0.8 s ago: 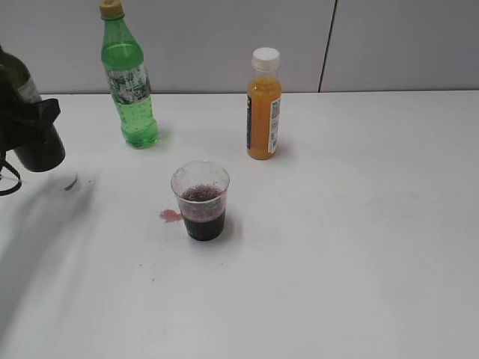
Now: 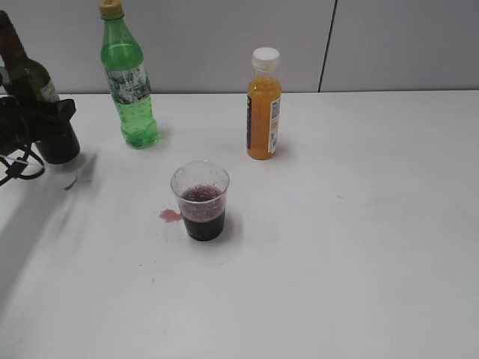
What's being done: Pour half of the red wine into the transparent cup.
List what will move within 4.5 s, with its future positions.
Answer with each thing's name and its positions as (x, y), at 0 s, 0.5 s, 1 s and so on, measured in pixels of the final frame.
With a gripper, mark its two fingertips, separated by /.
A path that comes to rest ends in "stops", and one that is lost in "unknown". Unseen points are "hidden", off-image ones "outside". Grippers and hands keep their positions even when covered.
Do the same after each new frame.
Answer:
dark red wine bottle: (36, 97) (41, 103) (42, 105) (45, 110) stops
robot's left gripper: (39, 100)/(72, 104) (46, 105)/(77, 110) (47, 106)/(78, 112) (48, 111)/(79, 117) (37, 99)/(77, 107) (13, 90)/(59, 99) outside outside outside outside

